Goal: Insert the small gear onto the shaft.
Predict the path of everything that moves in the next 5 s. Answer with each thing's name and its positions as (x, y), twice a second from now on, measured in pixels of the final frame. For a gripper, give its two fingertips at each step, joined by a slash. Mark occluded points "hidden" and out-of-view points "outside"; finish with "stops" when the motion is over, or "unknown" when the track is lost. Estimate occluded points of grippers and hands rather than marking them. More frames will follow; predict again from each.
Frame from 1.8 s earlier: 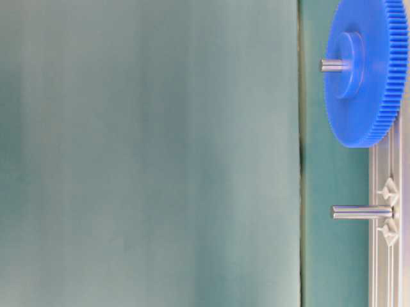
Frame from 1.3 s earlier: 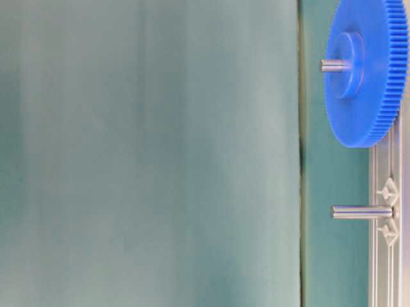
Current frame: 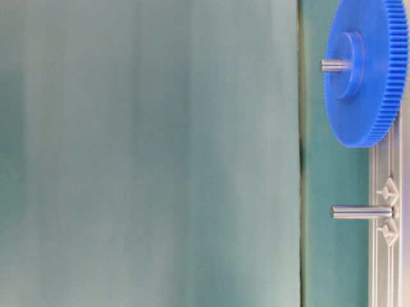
black robot gripper: outside outside (386, 285)/(351, 257) (409, 256)/(409, 231) outside outside outside outside outside outside outside

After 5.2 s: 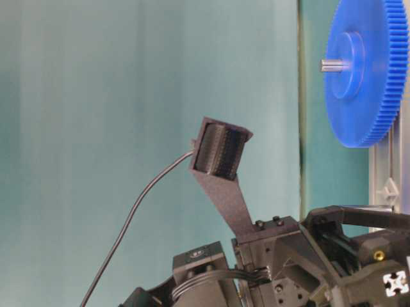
small blue gear: hidden hidden hidden hidden hidden (379, 234) (330, 243) (304, 230) (322, 207) (330, 200) (330, 218)
black robot gripper: outside outside outside outside outside (386, 250)/(362, 232) (324, 254)/(307, 235) (300, 233)/(286, 220) (320, 208)/(306, 199) (329, 195)/(316, 188) (329, 221)/(315, 210)

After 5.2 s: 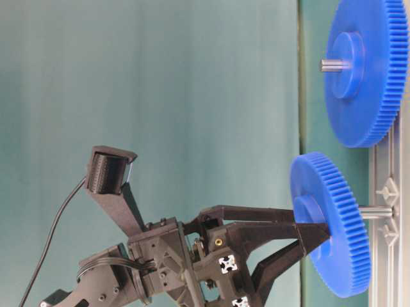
small blue gear: (331, 224) (333, 212) (333, 211) (332, 210) (332, 211) (332, 212) (332, 213) (332, 213) (346, 213) (365, 214) (366, 214)
black robot gripper: (329, 231)/(314, 219) (329, 211)/(316, 202) (329, 210)/(316, 201) (330, 206)/(317, 199) (330, 208)/(316, 200) (330, 210)/(316, 201) (317, 211)/(300, 202) (308, 224)/(287, 214) (325, 245)/(302, 231) (333, 246)/(307, 232) (348, 243)/(323, 231)

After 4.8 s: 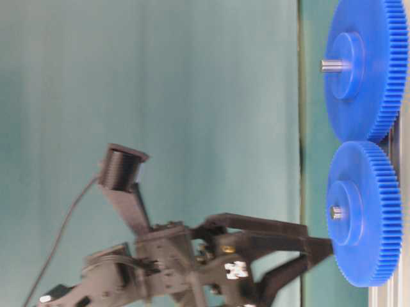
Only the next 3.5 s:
small blue gear: (365, 214) (368, 215) (374, 213) stops
black robot gripper: (332, 246)/(307, 232) (368, 240)/(343, 231) (341, 185)/(324, 182) (322, 163)/(309, 163) (179, 178)/(173, 176) (145, 283)/(140, 280) outside outside

